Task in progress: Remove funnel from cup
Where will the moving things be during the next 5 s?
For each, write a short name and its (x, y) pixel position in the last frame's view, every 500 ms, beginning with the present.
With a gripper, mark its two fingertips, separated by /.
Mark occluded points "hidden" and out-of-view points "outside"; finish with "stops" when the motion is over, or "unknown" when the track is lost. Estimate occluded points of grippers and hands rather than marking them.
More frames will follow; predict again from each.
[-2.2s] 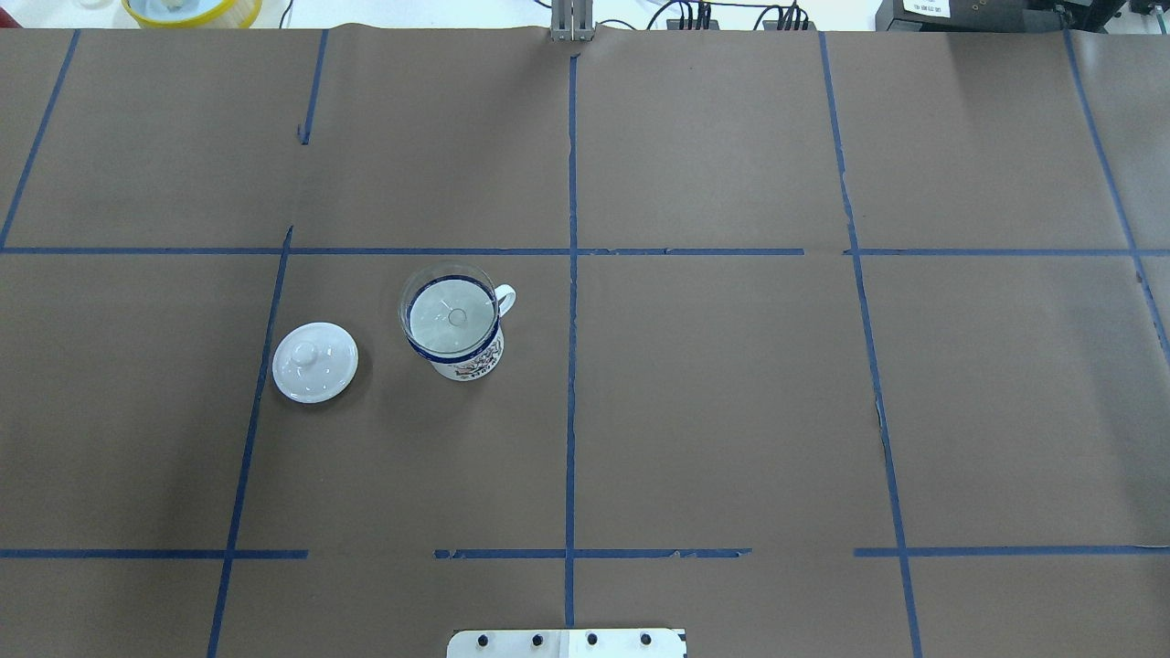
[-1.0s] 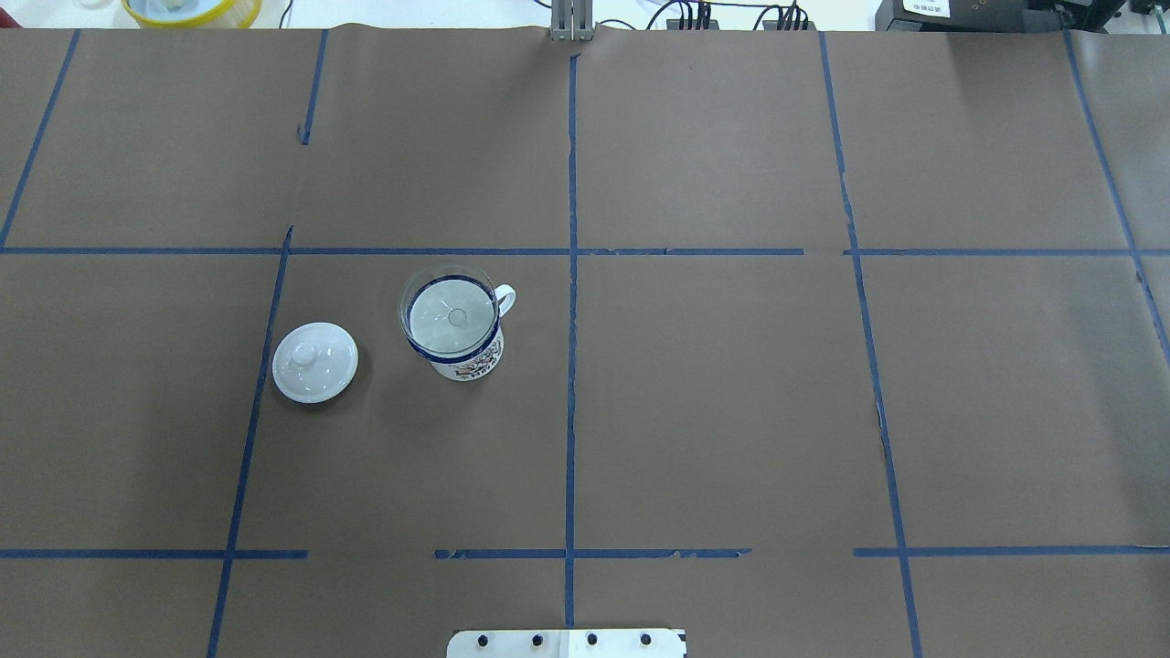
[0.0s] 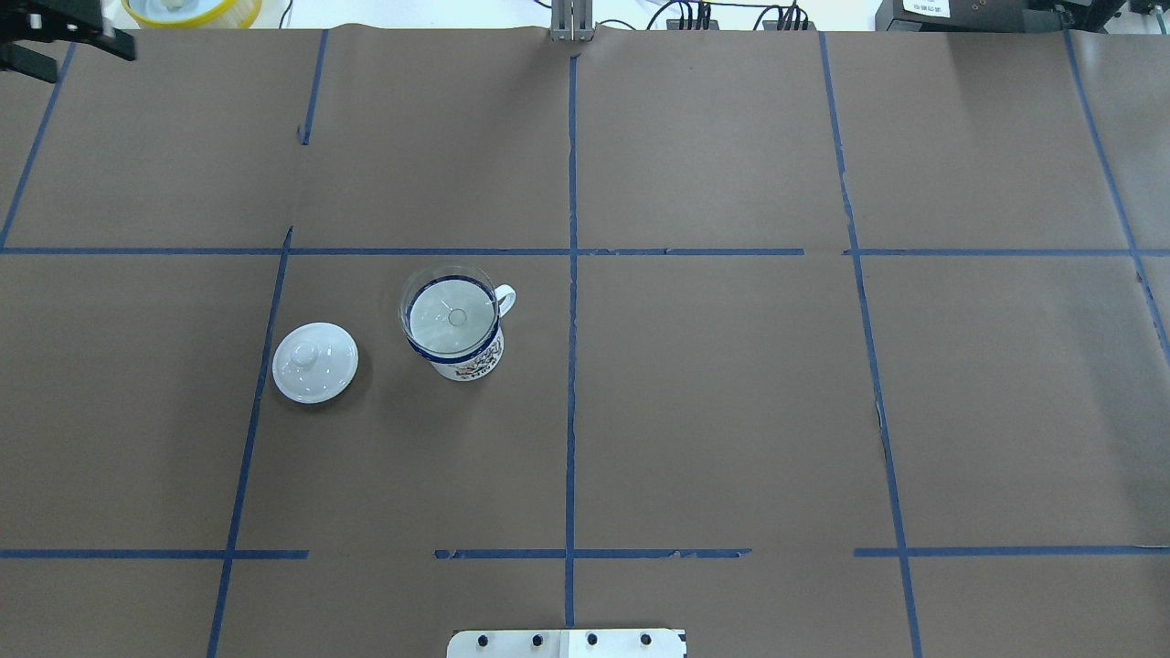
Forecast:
clear funnel: (450, 313) (450, 313) (450, 313) (450, 313) (450, 313) (450, 313) (450, 313) (453, 321) (450, 324) (426, 234) (399, 133)
robot's left gripper: (66, 73)/(138, 52) (319, 139)/(382, 87) (415, 223)/(478, 176) (461, 268)/(517, 233) (469, 276)/(504, 257) (469, 281)/(500, 265) (475, 299)/(500, 283) (482, 298)/(495, 290) (491, 292)/(493, 290) (466, 246)/(469, 244) (417, 93)/(419, 90)

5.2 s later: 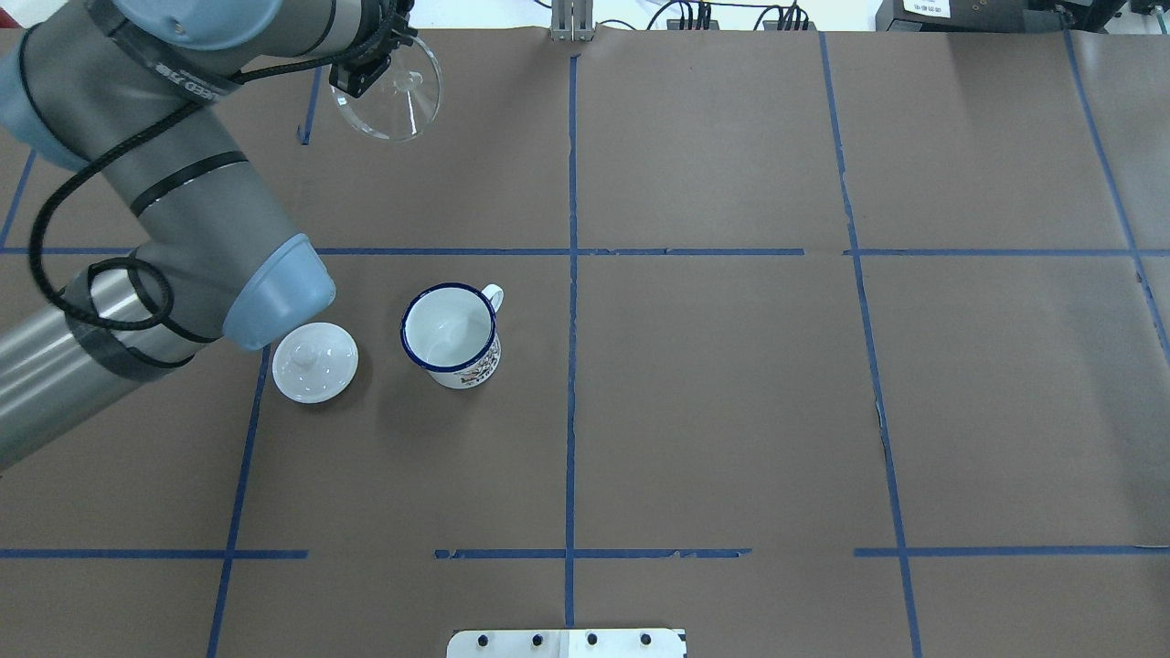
clear funnel: (388, 90) (374, 107) (360, 125) (351, 135) stops
robot's left gripper: (404, 40)/(406, 37) (363, 33)/(363, 31) (352, 90)/(352, 88) (354, 105)/(356, 90) (355, 105)/(379, 51) (286, 161)/(348, 129) (213, 186)/(290, 180) (256, 282)/(328, 280) (272, 339)/(339, 337) (279, 364)/(345, 363) (275, 371)/(343, 369)

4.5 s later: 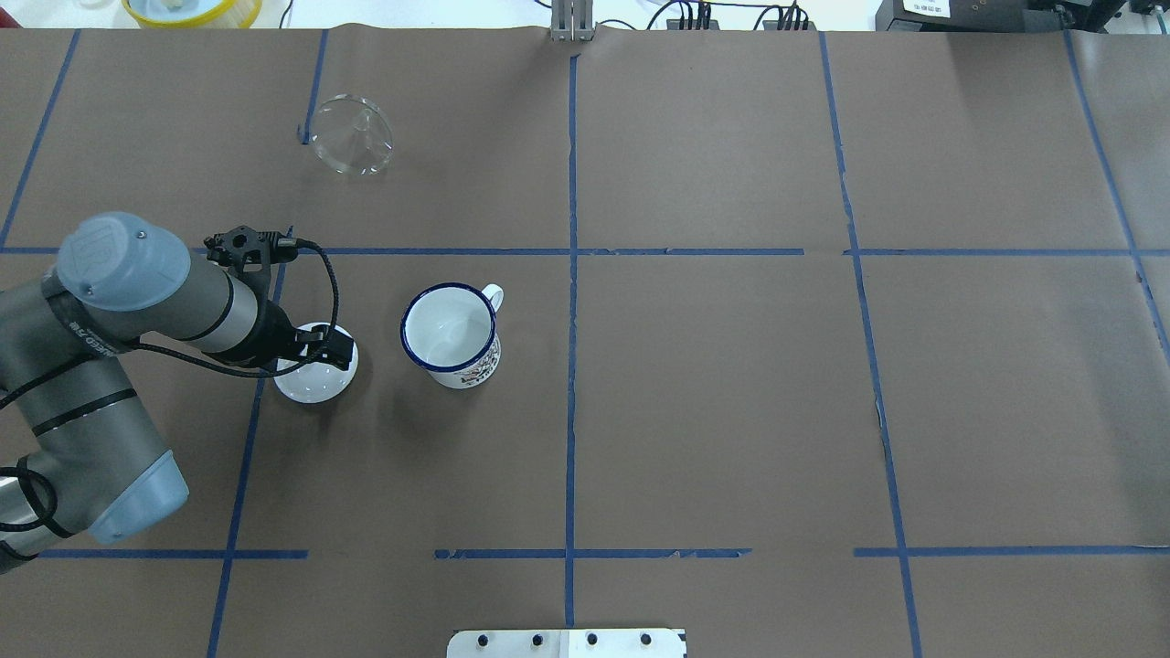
white lid with knob: (314, 362) (314, 362) (314, 362) (314, 362) (314, 362) (314, 362) (314, 362) (314, 361) (314, 350) (335, 317) (397, 277)
robot's left gripper: (279, 363)/(345, 362) (276, 371)/(343, 369) (272, 362)/(339, 360) (281, 359)/(345, 356) (285, 358)/(346, 355) (282, 358)/(343, 356) (281, 358)/(341, 356) (291, 354)/(331, 352) (293, 344)/(319, 342) (310, 304)/(340, 301) (377, 262)/(408, 256)

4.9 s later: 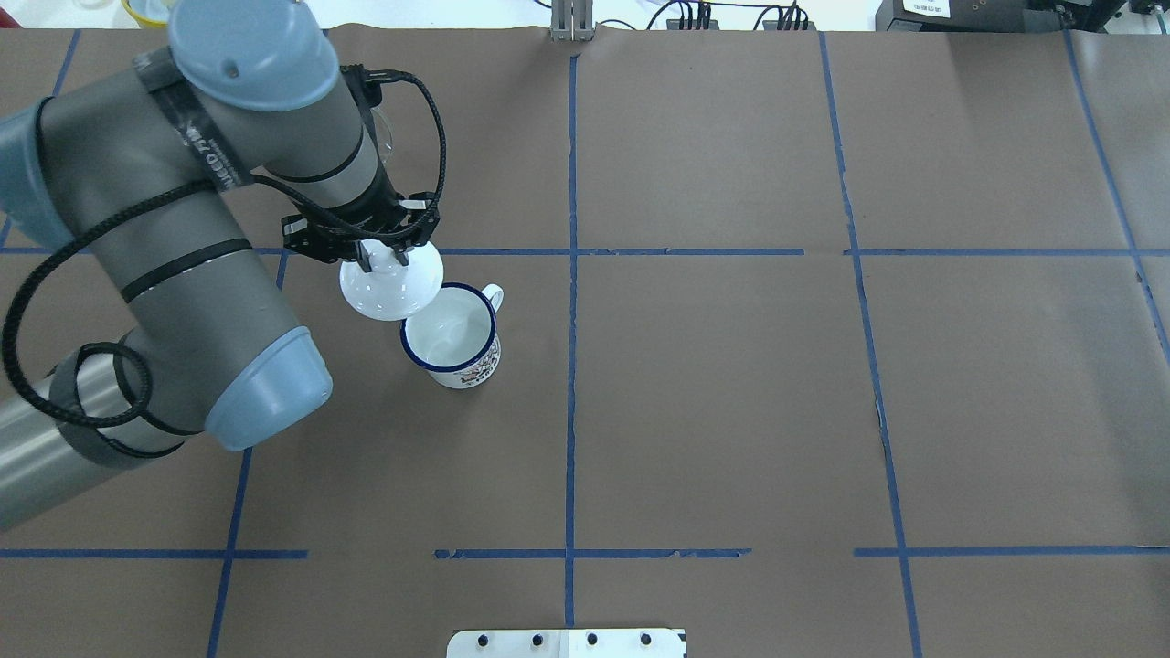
white lid with knob: (391, 276) (425, 284) (430, 299) (436, 314) (442, 325) stops
robot's left gripper: (367, 265)/(398, 260) (407, 272)/(437, 266) (421, 297)/(450, 292) (420, 306)/(449, 301) (422, 313)/(451, 307) (427, 318)/(456, 312) (421, 320)/(457, 312) (377, 289)/(455, 277) (114, 120)/(200, 136) outside outside

